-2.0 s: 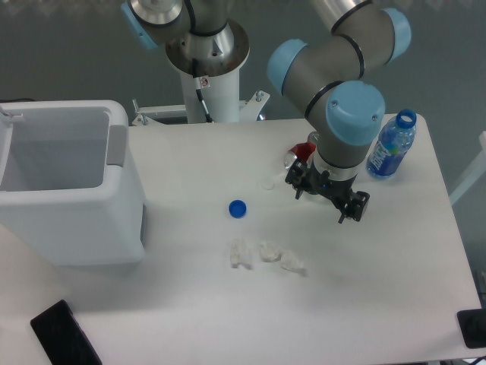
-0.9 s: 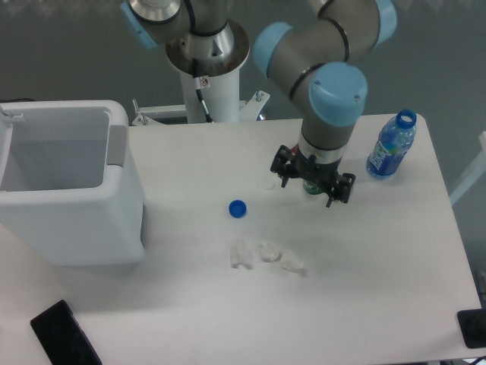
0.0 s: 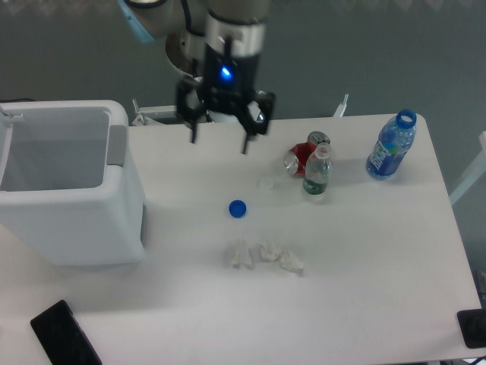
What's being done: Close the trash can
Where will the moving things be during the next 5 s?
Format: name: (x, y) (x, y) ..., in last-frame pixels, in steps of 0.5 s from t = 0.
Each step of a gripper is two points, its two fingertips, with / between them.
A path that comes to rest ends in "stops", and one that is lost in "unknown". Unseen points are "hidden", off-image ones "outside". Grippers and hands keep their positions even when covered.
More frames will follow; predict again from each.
gripper: (237, 146)/(191, 136) (164, 121)/(137, 114) (88, 97)/(81, 95) (8, 83)/(4, 81) outside outside outside outside outside outside outside

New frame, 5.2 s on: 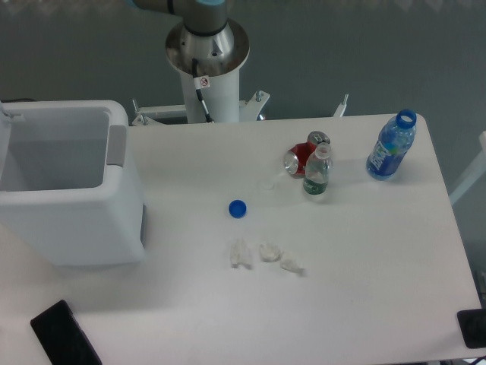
white trash can lid: (3, 138) (2, 132) (2, 121) (2, 110) (8, 114) (18, 127) (28, 135) (36, 141) (42, 143) (45, 146) (47, 147)
gripper: outside outside outside outside (1, 80)/(0, 80) (29, 94)/(28, 94) (48, 106)/(47, 106) (64, 115)/(63, 115) (75, 123)/(74, 123) (87, 133)/(86, 133) (91, 140)/(90, 139)

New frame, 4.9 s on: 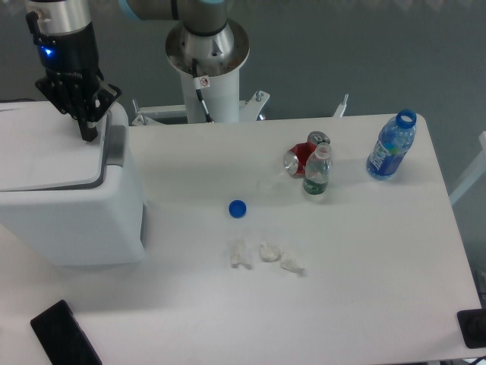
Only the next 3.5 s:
black phone: (66, 339) (66, 339) (66, 339) (66, 339) (66, 339) (66, 339) (80, 350) (97, 363)
gripper: (92, 139)/(91, 139) (96, 142)/(95, 142) (99, 147)/(98, 147) (99, 148)/(98, 148) (138, 144)/(103, 139) (260, 144)/(206, 144) (376, 182)/(328, 175) (408, 216)/(366, 198)

